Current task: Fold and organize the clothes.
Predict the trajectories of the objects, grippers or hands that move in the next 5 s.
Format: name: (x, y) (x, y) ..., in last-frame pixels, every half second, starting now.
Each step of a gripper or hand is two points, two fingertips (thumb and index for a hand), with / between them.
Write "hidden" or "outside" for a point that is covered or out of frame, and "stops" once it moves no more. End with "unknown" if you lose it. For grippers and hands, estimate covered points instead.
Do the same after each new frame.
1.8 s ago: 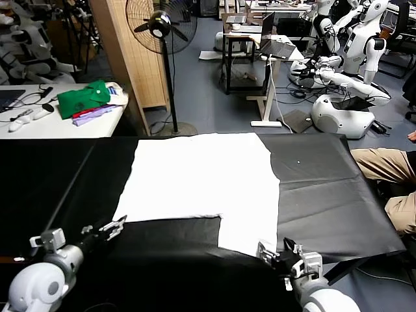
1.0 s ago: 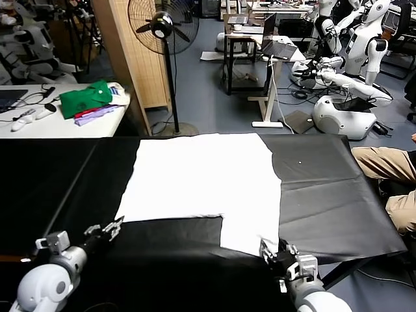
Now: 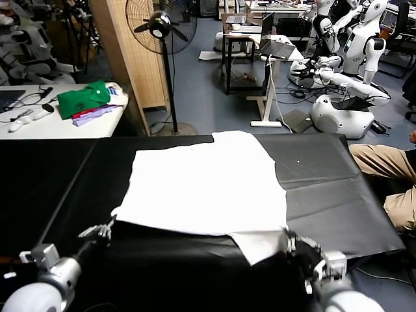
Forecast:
white T-shirt: (211, 190) (206, 177) (206, 175) (207, 175) (206, 176) (207, 183) (207, 197) (206, 201) stops
human hand on the right: (412, 141)/(410, 137) (412, 141)/(410, 138) (412, 141)/(411, 138) (412, 141)/(410, 138) (407, 149)/(408, 150) (402, 157)/(406, 163) (400, 160)/(407, 168) (395, 155)/(400, 158) (398, 155)/(406, 162) (404, 159)/(411, 166) (407, 160)/(413, 167)
robot's left gripper: (116, 215)/(118, 215) (119, 193)/(121, 193) (124, 186)/(126, 186) (114, 193)/(136, 192) (124, 206)/(135, 205) (118, 210)/(120, 210) (111, 234)/(114, 234) (99, 233)/(119, 235) (94, 192)/(119, 192) (115, 168)/(137, 167) (120, 172)/(140, 169)
robot's right gripper: (282, 212)/(280, 212) (274, 180)/(272, 181) (269, 178)/(262, 181) (284, 192)/(261, 198) (273, 203)/(266, 204) (278, 211)/(276, 212) (282, 233)/(280, 234) (295, 224)/(270, 230) (293, 168)/(269, 172) (275, 144)/(254, 146) (259, 150)/(240, 153)

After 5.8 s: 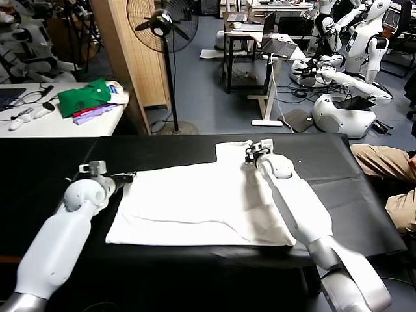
white T-shirt: (208, 201) (209, 202) (209, 204) (208, 211) (206, 212) (206, 212) (206, 212) (207, 212) stops
human hand on the right: (410, 162)/(415, 169) (409, 162)/(414, 168) (407, 161)/(414, 168) (405, 162)/(411, 168) (403, 162)/(411, 168) stops
robot's left gripper: (136, 173)/(137, 173) (130, 162)/(132, 162) (124, 179)/(125, 179) (124, 197)/(126, 197) (124, 206)/(126, 206) (114, 198)/(135, 201) (124, 187)/(145, 186) (132, 187)/(151, 186) (142, 188)/(144, 188) (131, 184)/(133, 185) (126, 192)/(133, 193)
robot's right gripper: (249, 150)/(247, 150) (259, 141)/(257, 141) (277, 163)/(275, 163) (270, 188)/(268, 188) (267, 202)/(265, 203) (295, 186)/(272, 191) (291, 185)/(268, 187) (284, 188)/(262, 190) (273, 188)/(271, 188) (278, 187)/(276, 187) (283, 188)/(270, 189)

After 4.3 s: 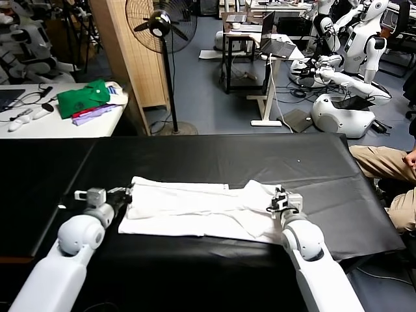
white T-shirt: (207, 211) (208, 213) (209, 214) (210, 214) (207, 214) (192, 212) (181, 211) (191, 211) (198, 211) stops
robot's left gripper: (136, 185)/(138, 185) (130, 190)/(132, 191) (115, 196)/(137, 197) (121, 204)/(143, 203) (135, 208)/(140, 207) (114, 201)/(117, 201) (102, 194)/(104, 195) (197, 201)/(199, 202) (224, 202)/(226, 202) (220, 190)/(242, 196) (161, 188)/(185, 193)
robot's right gripper: (278, 187)/(276, 187) (276, 189)/(273, 189) (295, 185)/(271, 187) (292, 186)/(267, 188) (290, 187)/(264, 189) (291, 186)/(265, 188) (292, 188)/(266, 190) (301, 193)/(274, 195) (296, 193)/(270, 195) (288, 185)/(262, 189) (223, 185)/(203, 202)

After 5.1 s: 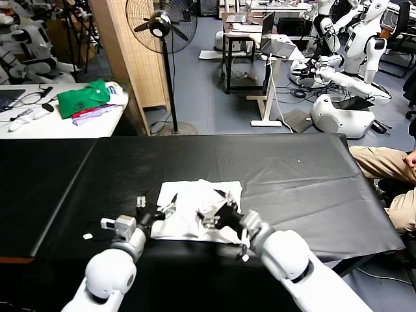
white T-shirt: (200, 211) (200, 211) (200, 211) (200, 211) (200, 211) (200, 211) (201, 211) (201, 211) (201, 211) (201, 211) (181, 209)
robot's left gripper: (157, 190)/(181, 194) (152, 196)/(176, 201) (149, 200)/(173, 204) (143, 199)/(168, 202) (140, 202)/(165, 205) (137, 204)/(162, 207) (138, 204)/(163, 206) (142, 202)/(166, 204) (154, 203)/(173, 199) (159, 208)/(173, 200) (167, 207)/(169, 206)
robot's right gripper: (214, 191)/(195, 210) (199, 208)/(189, 222) (212, 218)/(210, 220) (237, 224)/(223, 236) (227, 192)/(207, 209) (214, 192)/(200, 208) (218, 190)/(212, 195) (244, 183)/(229, 189) (256, 182)/(232, 188) (268, 177)/(242, 183) (277, 176)/(250, 182)

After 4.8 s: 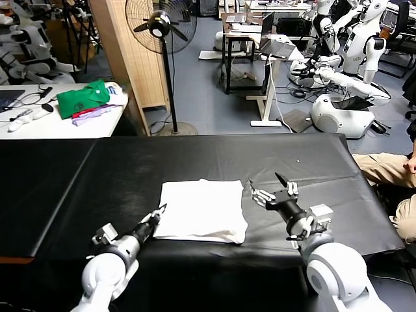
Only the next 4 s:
white T-shirt: (201, 211) (152, 206) (104, 201) (122, 203) (149, 208) (159, 210) (169, 205) (188, 197) (196, 193)
robot's left gripper: (166, 208)/(171, 204) (155, 204)/(157, 204) (93, 194)/(96, 194) (94, 181)/(97, 182) (194, 193)/(206, 198) (184, 184)/(209, 196) (167, 186)/(193, 198) (157, 191)/(183, 200) (140, 197)/(166, 203)
robot's right gripper: (271, 175)/(244, 181) (293, 184)/(266, 190) (291, 187)/(264, 192) (283, 190)/(257, 196) (272, 193)/(247, 201) (231, 202)/(209, 207) (205, 197)/(190, 201) (221, 166)/(218, 169) (267, 170)/(246, 185)

